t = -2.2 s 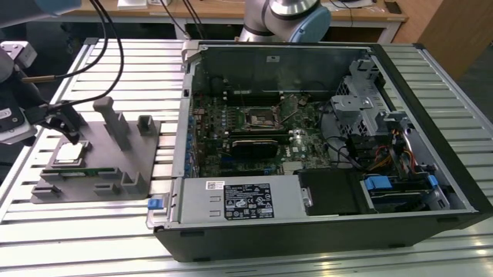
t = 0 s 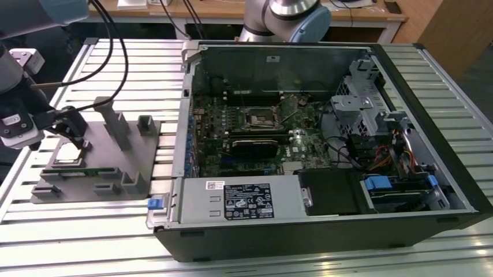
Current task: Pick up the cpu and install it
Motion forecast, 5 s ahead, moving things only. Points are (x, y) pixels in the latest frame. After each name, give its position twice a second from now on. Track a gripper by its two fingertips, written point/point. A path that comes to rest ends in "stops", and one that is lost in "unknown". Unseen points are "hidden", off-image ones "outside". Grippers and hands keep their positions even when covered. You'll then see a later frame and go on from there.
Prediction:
gripper: (88, 152)/(50, 154) (90, 154)/(53, 155) (93, 156)/(56, 157) (94, 157)/(58, 157) (95, 157)/(59, 157) (95, 157)/(60, 158) (96, 157)/(61, 157) (97, 156)/(62, 157) (94, 157)/(63, 157) stops

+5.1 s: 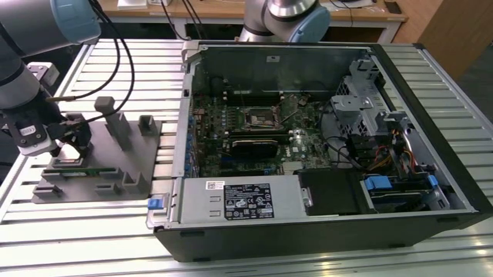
silver square CPU: (70, 152) (70, 152) (70, 152) (69, 152) (69, 152) (68, 151) (67, 150) (66, 149) (64, 147) stops
gripper: (92, 158)/(68, 159) (92, 158)/(67, 158) (91, 157)/(67, 158) (91, 157)/(67, 158) (90, 158)/(69, 158) (90, 157)/(69, 158) (89, 156)/(68, 157) (88, 155)/(67, 156) (86, 153)/(65, 154) stops

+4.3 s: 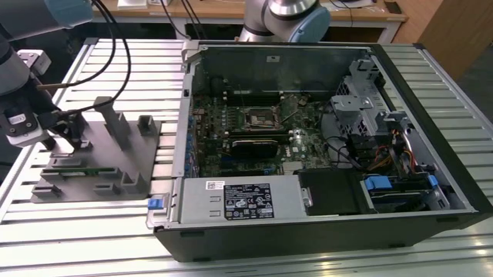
silver square CPU: (63, 146) (62, 145) (61, 144) (61, 143) (60, 142) (58, 140) (57, 139) (55, 138) (55, 136) (53, 135) (52, 133)
gripper: (85, 152)/(64, 153) (85, 152)/(63, 152) (84, 151)/(63, 152) (83, 150)/(62, 150) (82, 149)/(61, 149) (81, 147)/(59, 148) (80, 146)/(58, 147) (79, 145)/(57, 145) (78, 144)/(56, 144) stops

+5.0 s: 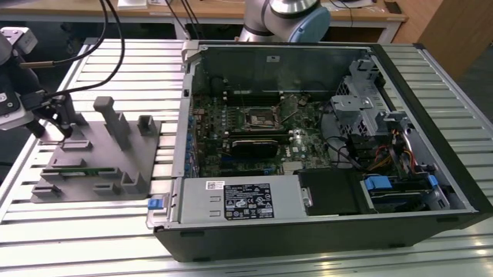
silver square CPU: (52, 133) (50, 132) (49, 130) (48, 129) (46, 127) (44, 126) (42, 124) (41, 122) (39, 120) (37, 117) (35, 115)
gripper: (76, 141)/(53, 142) (75, 140)/(52, 140) (74, 139)/(51, 139) (73, 137)/(49, 138) (71, 136)/(48, 136) (70, 134)/(46, 134) (69, 132)/(45, 133) (67, 131)/(43, 131) (66, 129)/(42, 129) (64, 126)/(39, 127) (62, 124)/(38, 125)

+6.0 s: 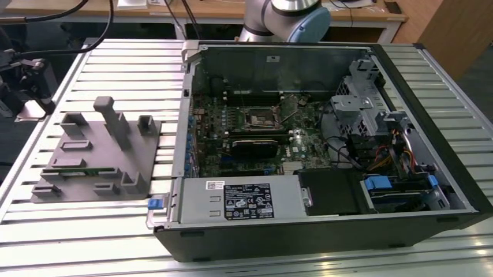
silver square CPU: (32, 111) (29, 109) (28, 106) (25, 104) (22, 102) (20, 99) (18, 96) (15, 93) (12, 88) (8, 82) (4, 77)
gripper: (59, 120)/(34, 121) (58, 118)/(32, 119) (56, 116)/(30, 117) (54, 114)/(28, 115) (52, 112)/(26, 112) (51, 110)/(24, 110) (49, 107)/(22, 108) (46, 105)/(19, 105) (43, 101)/(16, 101) (40, 97)/(12, 97) (36, 92)/(7, 92)

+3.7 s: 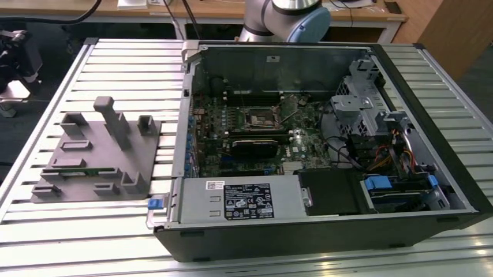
silver square CPU: (14, 92) (10, 86) (7, 80) (3, 74) (1, 70) (2, 68) (5, 67) (9, 67) (14, 67) (19, 67) (25, 67)
gripper: (45, 103)/(18, 104) (42, 99)/(14, 99) (38, 95)/(10, 95) (33, 89)/(4, 89) (30, 84)/(0, 84) (31, 83)/(2, 83) (37, 83)/(7, 83) (41, 83)/(11, 83) (45, 82)/(15, 82) (50, 82)/(21, 82) (56, 82)/(27, 82)

